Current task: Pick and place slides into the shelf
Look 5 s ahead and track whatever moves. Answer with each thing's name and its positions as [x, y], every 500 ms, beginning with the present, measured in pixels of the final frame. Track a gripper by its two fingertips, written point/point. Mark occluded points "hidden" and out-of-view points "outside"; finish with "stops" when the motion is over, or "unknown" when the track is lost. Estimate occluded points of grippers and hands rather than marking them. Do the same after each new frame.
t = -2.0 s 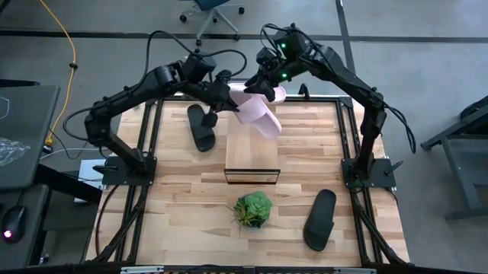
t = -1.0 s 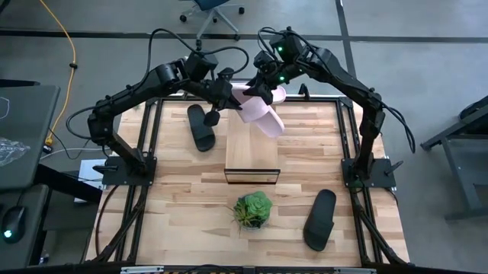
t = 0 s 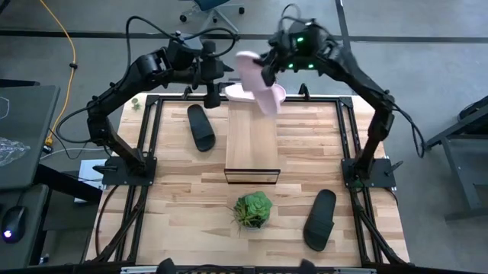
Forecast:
pink slide sandal: [258, 84] [277, 74] [279, 84] [273, 94] [272, 88] [270, 89] [269, 91] [266, 92] [264, 96] [264, 105] [253, 105]
robot's left gripper: [233, 71]/[234, 83] [217, 70]/[219, 79] [195, 74]/[196, 79] [196, 85]/[197, 88] [221, 101]/[221, 104] [232, 106]/[235, 114] [240, 109]/[241, 118] [243, 112]/[243, 120] [243, 115]/[243, 117] [244, 123]/[244, 125] [230, 119]/[230, 121]
robot's right gripper: [256, 60]/[256, 59] [283, 44]/[283, 43] [282, 64]/[282, 63] [285, 74]/[285, 74] [295, 72]/[296, 72] [293, 74]/[293, 73] [293, 75]/[293, 75] [287, 79]/[287, 78] [287, 79]/[287, 78] [292, 80]/[292, 77] [311, 92]/[311, 89]

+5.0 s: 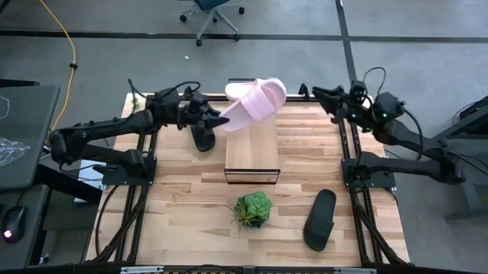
pink slide sandal: [253, 105] [250, 117] [250, 122] [251, 122] [252, 121] [261, 117] [270, 111] [261, 109] [256, 105] [257, 105] [258, 112]
robot's left gripper: [230, 119]/[230, 121] [223, 124]/[223, 127] [224, 121]/[224, 123] [225, 121]/[225, 123] [226, 120]/[226, 123] [225, 114]/[226, 123] [228, 102]/[230, 110] [227, 101]/[228, 109] [222, 90]/[223, 98] [220, 87]/[222, 94] [220, 82]/[222, 90]
robot's right gripper: [311, 92]/[311, 89] [294, 107]/[294, 104] [285, 110]/[286, 105] [283, 118]/[283, 113] [279, 117]/[279, 115] [286, 115]/[286, 115] [298, 111]/[298, 111] [283, 115]/[283, 115] [276, 108]/[276, 108] [281, 110]/[281, 110] [282, 114]/[282, 115]

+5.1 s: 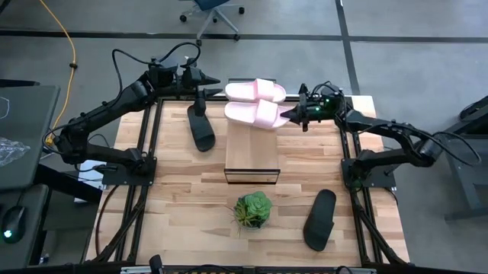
robot's right gripper: [280, 116]/[280, 116] [276, 115]/[276, 115] [277, 114]/[277, 114] [277, 113]/[277, 113] [277, 110]/[277, 112] [277, 109]/[278, 113] [277, 109]/[278, 113] [277, 108]/[278, 112] [289, 104]/[290, 108] [291, 117]/[293, 120] [289, 120]/[291, 123]

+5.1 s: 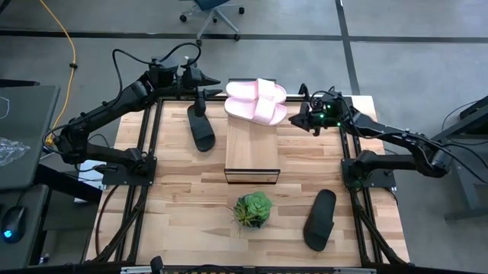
robot's left gripper: [220, 83]/[222, 90] [220, 83]/[222, 90] [220, 83]/[222, 90] [220, 84]/[222, 91] [213, 100]/[214, 107] [199, 95]/[201, 100] [200, 108]/[201, 112] [198, 116]/[198, 120] [197, 122]/[198, 126] [199, 124]/[199, 128] [200, 126]/[201, 128]
robot's right gripper: [288, 119]/[290, 122] [285, 118]/[287, 121] [285, 118]/[287, 121] [297, 103]/[299, 105] [306, 109]/[308, 111] [306, 115]/[307, 116] [305, 122]/[307, 122] stops

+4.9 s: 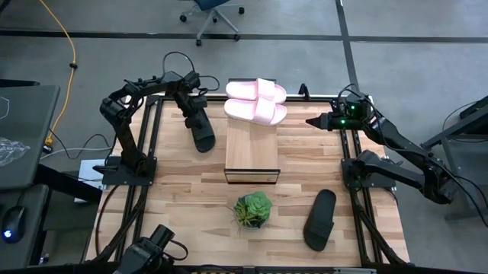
black slide sandal: [201, 129] [201, 129] [201, 124] [200, 107] [202, 94] [207, 90] [212, 85] [229, 100] [245, 117] [255, 129] [254, 128]
robot's left gripper: [200, 126]/[201, 128] [200, 127]/[200, 127] [199, 126]/[199, 126] [202, 108]/[202, 108] [199, 91]/[199, 91] [199, 78]/[199, 78] [203, 81]/[203, 81] [226, 98]/[226, 98] [250, 121]/[250, 121] [255, 126]/[255, 126] [254, 127]/[254, 127]

